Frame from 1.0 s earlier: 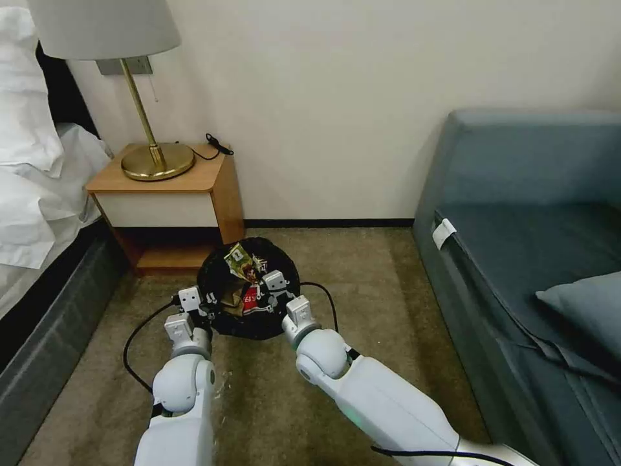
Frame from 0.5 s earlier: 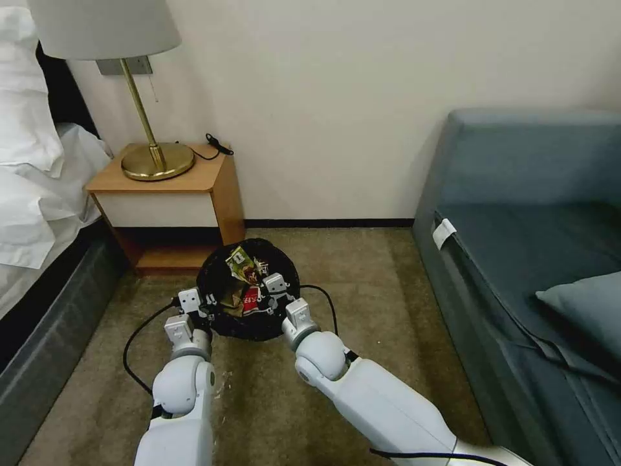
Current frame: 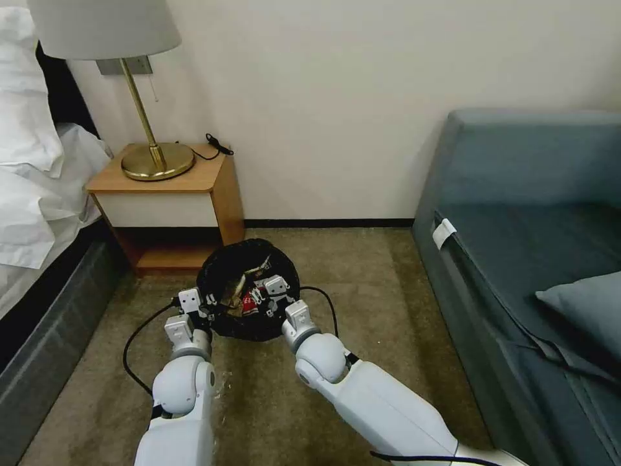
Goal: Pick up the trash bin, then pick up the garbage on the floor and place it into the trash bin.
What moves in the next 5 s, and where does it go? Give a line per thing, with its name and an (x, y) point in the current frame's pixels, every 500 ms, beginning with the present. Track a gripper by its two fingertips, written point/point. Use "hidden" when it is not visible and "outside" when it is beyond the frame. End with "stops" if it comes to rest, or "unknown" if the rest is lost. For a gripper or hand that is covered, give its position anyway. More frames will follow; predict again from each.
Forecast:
trash bin with black liner: (248, 290) (248, 290) (246, 288) (243, 286) (238, 288) (232, 288) (225, 291) (219, 293) (213, 291) (208, 291) (207, 291)
gold snack wrapper: (250, 282) (248, 297) (249, 294) (249, 292) (244, 295) (240, 293) (234, 295) (228, 295) (221, 291) (211, 286) (208, 284)
red and white wrapper: (256, 301) (258, 301) (264, 298) (267, 295) (263, 297) (258, 294) (252, 294) (245, 292) (237, 287) (224, 278) (221, 275)
robot's left gripper: (206, 287)/(207, 287) (206, 287)/(206, 287) (205, 286)/(206, 286) (202, 284)/(202, 284) (197, 290)/(198, 290) (193, 294)/(193, 293) (188, 301)/(188, 301) (183, 303)/(184, 303) (175, 304)/(185, 297) (167, 310)/(191, 294) (167, 298)/(193, 283)
robot's right gripper: (262, 273)/(249, 279) (273, 268)/(241, 284) (296, 241)/(258, 253) (363, 231)/(324, 235) (400, 248)/(360, 247) (396, 258)/(357, 259) (395, 264)/(355, 266) (398, 270)/(358, 273) stops

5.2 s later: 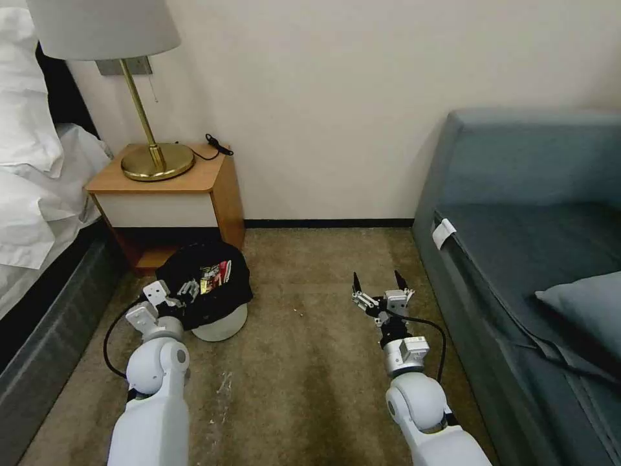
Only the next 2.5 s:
robot's left gripper: (166, 290)/(193, 275) (163, 285)/(192, 270) (162, 289)/(198, 272) (179, 269)/(218, 265) (193, 272)/(231, 271) (199, 272)/(235, 272)
robot's right gripper: (394, 273)/(355, 275) (394, 272)/(355, 275) (395, 271)/(355, 273) (419, 264)/(378, 264) (419, 275)/(380, 278) (421, 281)/(382, 284)

